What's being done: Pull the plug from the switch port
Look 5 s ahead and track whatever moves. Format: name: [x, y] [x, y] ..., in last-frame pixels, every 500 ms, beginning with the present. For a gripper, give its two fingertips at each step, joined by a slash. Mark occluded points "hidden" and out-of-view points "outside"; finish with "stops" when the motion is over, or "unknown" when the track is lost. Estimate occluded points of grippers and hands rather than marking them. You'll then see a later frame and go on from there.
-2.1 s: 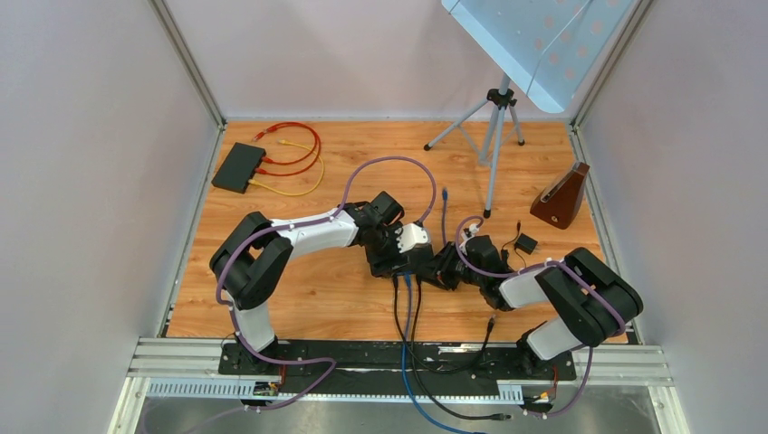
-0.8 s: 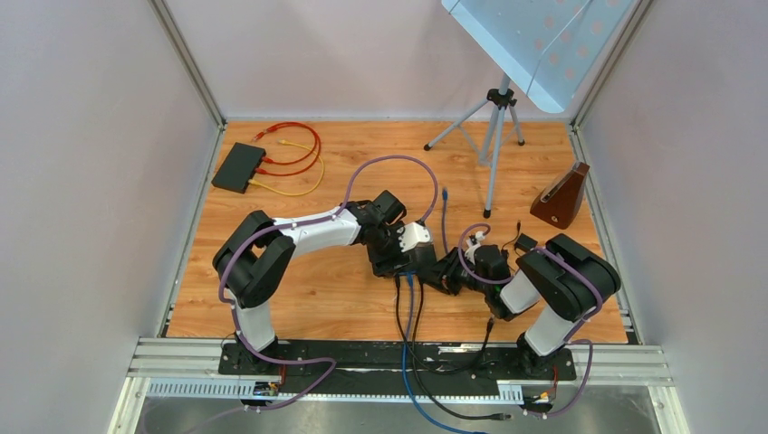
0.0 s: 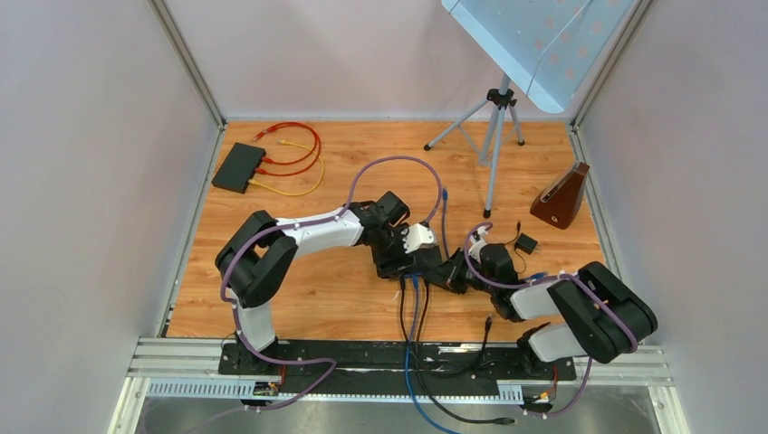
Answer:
black ethernet cable: [424, 381] [424, 381] [425, 388] [427, 386] [427, 385] [427, 385] [427, 343] [418, 323] [404, 308] [427, 241] [471, 247]
robot's left gripper: [392, 258]/[396, 279] [391, 258]/[396, 279] [391, 259]/[396, 280] [391, 255]/[398, 281] [381, 253]/[392, 281] [353, 225]/[379, 247] [348, 220]/[376, 238] [345, 218]/[375, 235] [332, 213]/[364, 227] stops
robot's right gripper: [422, 276]/[423, 277] [421, 277]/[422, 278] [419, 291]/[420, 292] [437, 272]/[447, 279] [436, 296]/[446, 302] [427, 309]/[433, 312] [427, 276]/[428, 276] [427, 259]/[427, 259] [426, 237]/[426, 238] [441, 193]/[442, 192] [469, 192]/[471, 192]

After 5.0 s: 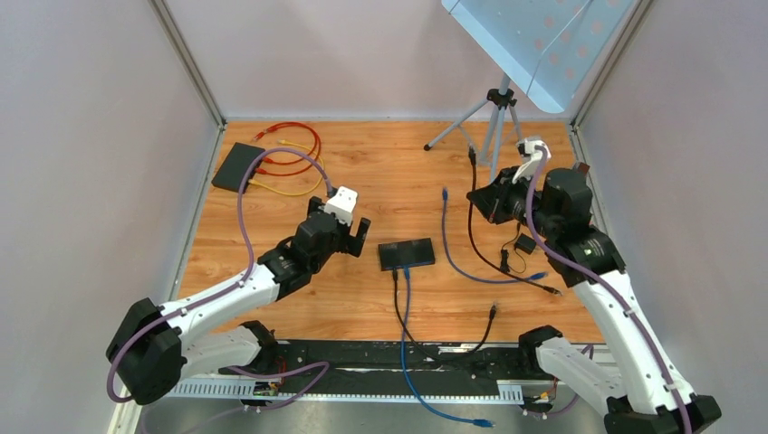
black ethernet cable: [475, 249] [462, 256] [455, 260] [453, 266] stops
robot's left gripper: [331, 215]/[363, 229] [333, 218]/[365, 232] [334, 218]/[365, 233] [337, 219]/[367, 235] [356, 218]/[382, 239] [364, 225]/[385, 250] [372, 236]/[386, 265] [384, 235]/[390, 266] [386, 245]/[389, 271] stops
robot's right gripper: [469, 195]/[470, 194] [451, 207]/[452, 207] [450, 194]/[452, 195] [445, 200]/[455, 205] [429, 228]/[434, 230] [431, 218]/[434, 219] [428, 222]/[437, 225] [422, 243]/[433, 248] [422, 260]/[428, 265] [409, 275]/[415, 282] [404, 265]/[408, 270]

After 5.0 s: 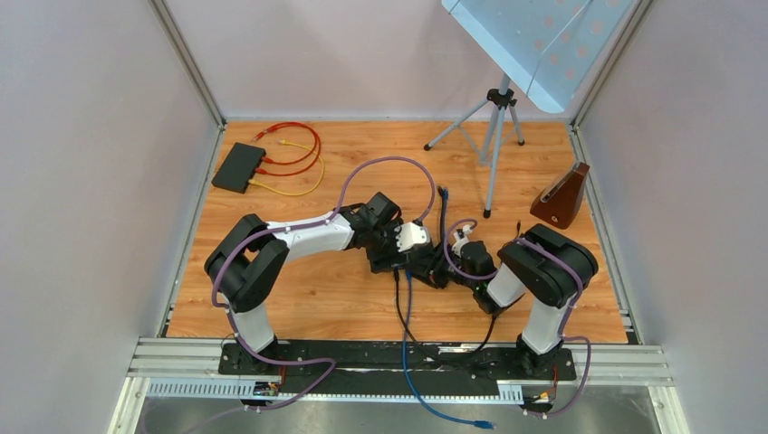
robot's left gripper: [387, 249]/[391, 271] [388, 250]/[391, 272] [385, 249]/[389, 271] [385, 249]/[389, 272] [383, 249]/[388, 271] [385, 250]/[389, 273] [387, 254]/[392, 276] [387, 254]/[392, 276] [385, 253]/[391, 282] [370, 239]/[383, 269] [327, 207]/[359, 222]
robot's right gripper: [405, 265]/[408, 270] [407, 263]/[412, 269] [404, 264]/[407, 268] [404, 268]/[407, 271] [402, 267]/[404, 269] [404, 269]/[406, 270] [407, 274]/[409, 275] [413, 277]/[415, 278] [425, 259]/[435, 265] [423, 292]/[433, 296] [415, 303]/[426, 306]

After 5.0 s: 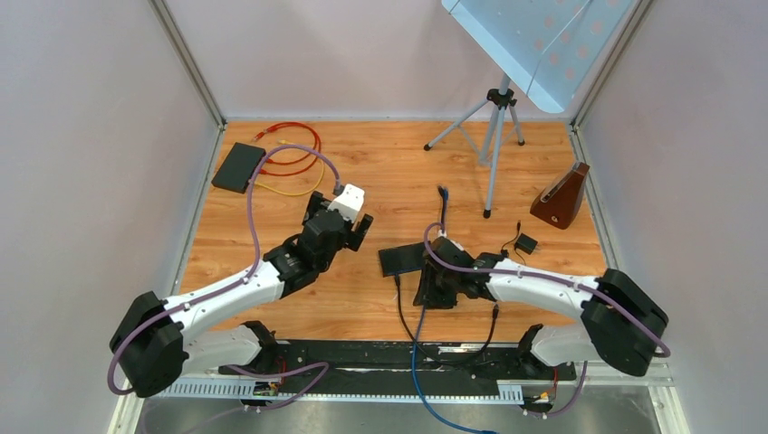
blue ethernet cable: [415, 379] [415, 379] [420, 360] [418, 321] [412, 284] [418, 250] [451, 208] [480, 227] [482, 255] [467, 259] [463, 260]
robot's right gripper: [415, 304]/[426, 307] [417, 310]/[423, 311] [429, 289]/[431, 290] [443, 268]/[444, 269] [448, 232]/[449, 233] [444, 221]/[445, 220] [457, 193]/[458, 192] [484, 183]/[486, 182] [478, 201]/[479, 201] [463, 202]/[464, 202] [460, 202]/[462, 203]

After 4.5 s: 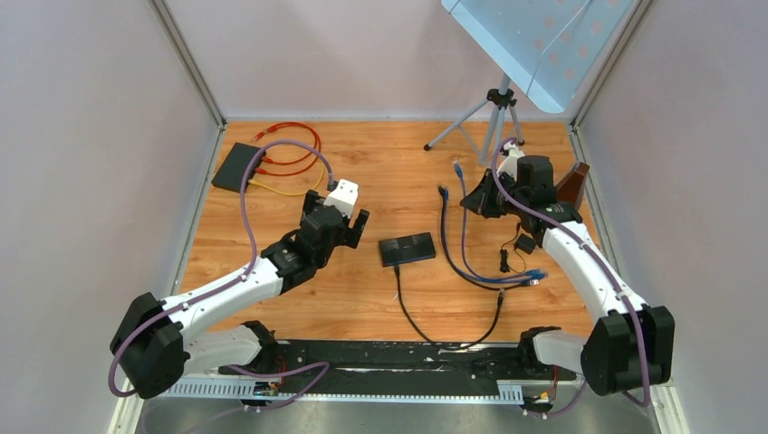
robot's left gripper: [322, 208]/[355, 220] [322, 208]/[355, 220] [324, 209]/[357, 222] [326, 212]/[358, 225] [326, 212]/[358, 225] [327, 212]/[359, 226] [329, 213]/[361, 227] [337, 214]/[368, 230] [345, 213]/[374, 231] [374, 235]/[391, 262] [385, 236]/[395, 266]
robot's right gripper: [462, 203]/[464, 203] [460, 202]/[463, 203] [461, 221]/[472, 225] [455, 246]/[466, 250] [459, 253]/[462, 254] [456, 251]/[463, 254] [455, 249]/[464, 252] [458, 243]/[477, 250] [453, 253]/[466, 257] [422, 268]/[434, 276] [409, 265]/[423, 273]

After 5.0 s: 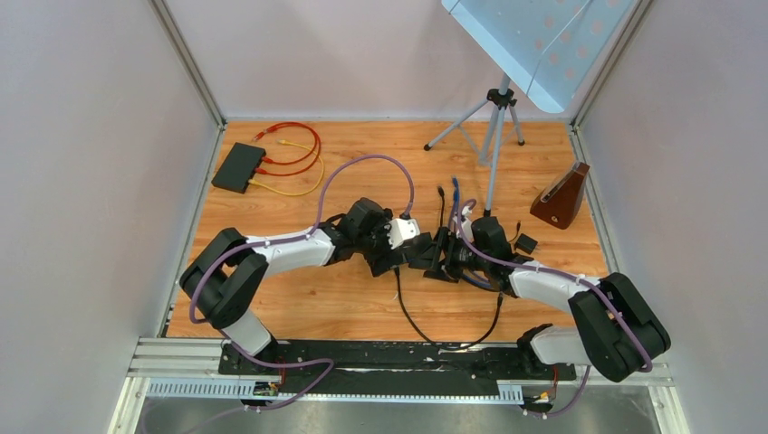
robot's left gripper: [385, 237]/[395, 267] [389, 240]/[397, 267] [390, 248]/[396, 270] stops
robot's right gripper: [409, 264]/[423, 273] [410, 266]/[424, 275] [411, 266]/[422, 276] [403, 269]/[413, 278] [406, 263]/[413, 270] [400, 264]/[407, 271] stops

